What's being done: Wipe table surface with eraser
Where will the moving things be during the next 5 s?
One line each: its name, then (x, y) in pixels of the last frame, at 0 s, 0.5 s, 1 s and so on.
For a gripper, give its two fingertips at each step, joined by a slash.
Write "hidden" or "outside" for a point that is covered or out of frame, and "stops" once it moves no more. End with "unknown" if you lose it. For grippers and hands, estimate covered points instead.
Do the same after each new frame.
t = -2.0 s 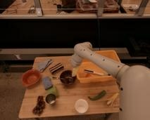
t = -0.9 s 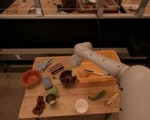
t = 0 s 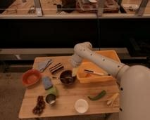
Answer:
robot's right gripper: (72, 74)/(68, 62) (73, 71)/(68, 59) (68, 61)/(61, 51) (65, 62)/(58, 52) (64, 65)/(57, 55) (62, 67)/(55, 57) (60, 69)/(53, 59) (58, 71)/(52, 61) (57, 71)/(52, 64) (57, 70)/(53, 65) (57, 70)/(54, 66)

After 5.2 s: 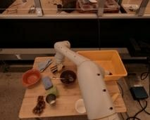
black and white striped eraser: (57, 68) (62, 68) (62, 68) (62, 68) (62, 68) (62, 68) (62, 68) (63, 67) (63, 66) (62, 65) (61, 65)
robot's right gripper: (58, 69)/(55, 65) (63, 69)/(60, 65) (63, 69)/(60, 64) (63, 69)/(60, 64) (63, 69)/(60, 64) (63, 69)/(60, 64) (62, 67)/(61, 66) (62, 67)/(61, 65) (62, 65)/(61, 64) (62, 64)/(61, 63) (61, 64)/(60, 62)

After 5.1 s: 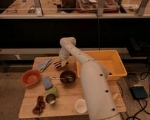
black and white striped eraser: (61, 64) (58, 65) (57, 66) (56, 68) (58, 70) (60, 70) (63, 67) (61, 65) (57, 65) (55, 69) (57, 71)
robot's right gripper: (61, 64)/(60, 62) (57, 64)/(55, 63) (56, 65)/(55, 63) (56, 67)/(54, 65) (57, 69)/(56, 67) (60, 69)/(59, 67) (63, 67)/(62, 65) (61, 63)/(60, 61) (56, 64)/(55, 62) (54, 68)/(53, 66) (57, 70)/(56, 68)

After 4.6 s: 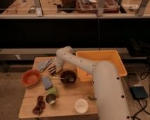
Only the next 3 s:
black and white striped eraser: (55, 70) (58, 71) (58, 71) (58, 71) (59, 70) (59, 70) (61, 68)
robot's right gripper: (55, 69)/(53, 67) (58, 69)/(57, 68) (58, 70)/(57, 68) (58, 70)/(57, 68) (58, 69)/(57, 67) (58, 69)/(57, 67) (60, 67)/(59, 65)

